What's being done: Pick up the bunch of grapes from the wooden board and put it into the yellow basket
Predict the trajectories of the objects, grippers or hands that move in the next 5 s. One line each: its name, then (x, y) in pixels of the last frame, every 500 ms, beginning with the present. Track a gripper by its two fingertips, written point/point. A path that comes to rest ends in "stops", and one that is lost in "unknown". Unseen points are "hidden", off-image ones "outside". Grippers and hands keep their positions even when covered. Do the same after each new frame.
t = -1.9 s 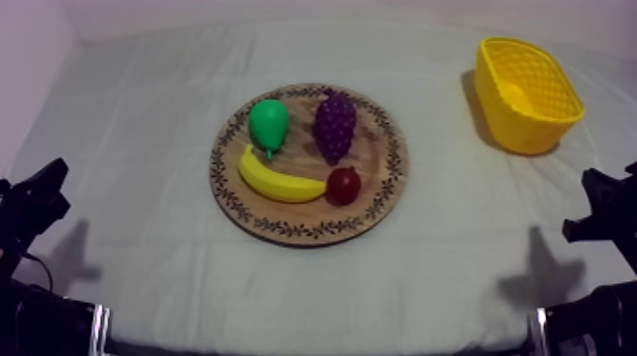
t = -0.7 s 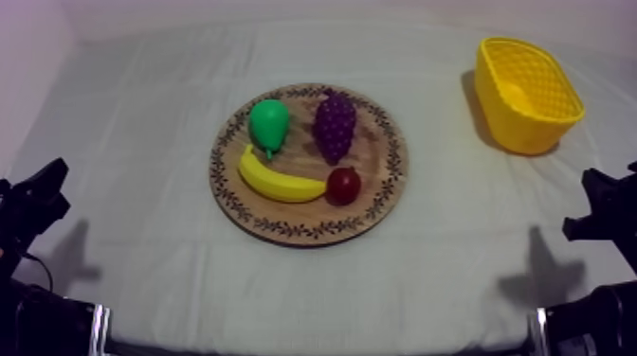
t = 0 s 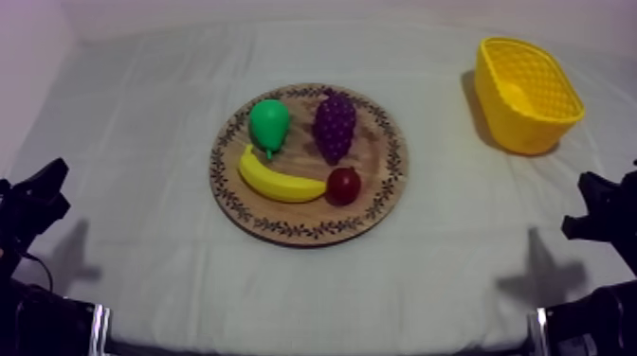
robot's right gripper: (576, 176)/(577, 176) (585, 148)/(586, 148) (581, 104)/(582, 104) (550, 68)/(551, 68) (505, 43)/(506, 43) (444, 36)/(445, 36) (389, 42)/(390, 42) (359, 53)/(360, 52) (347, 87)/(348, 87) (323, 95)/(358, 85) (312, 99)/(374, 84)

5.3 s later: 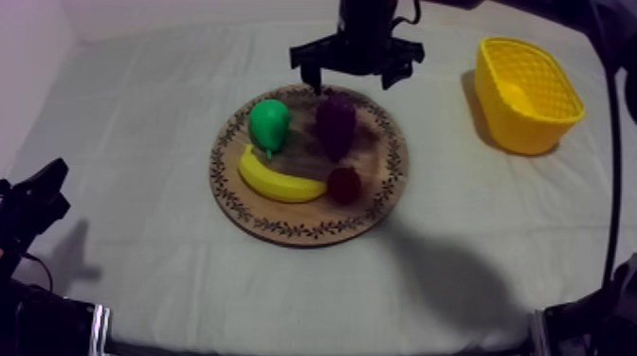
purple bunch of grapes: (334, 127) (334, 127) (336, 125) (350, 110) (393, 66) (485, 9) (539, 20) (559, 47) (542, 82) (530, 98) (529, 102)
robot's right gripper: (311, 112)/(371, 97) (303, 129)/(359, 114) (306, 141)/(350, 129) (317, 125)/(355, 116) (352, 81)/(393, 73) (439, 13)/(481, 12) (504, 10)/(545, 13) (525, 42)/(563, 47) (512, 62)/(550, 67) (502, 59)/(552, 65) (521, 58)/(559, 62)

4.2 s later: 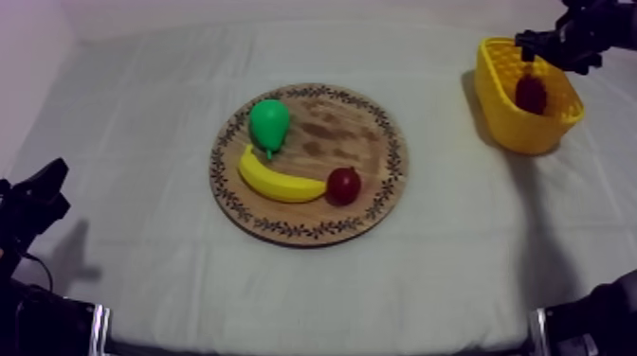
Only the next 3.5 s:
robot's right gripper: (504, 65)/(550, 71) (505, 55)/(553, 60) (533, 60)/(568, 65) (556, 78)/(589, 84) (580, 121)/(607, 130) (594, 151)/(603, 154) (584, 167)/(585, 167) (583, 170)/(583, 170)

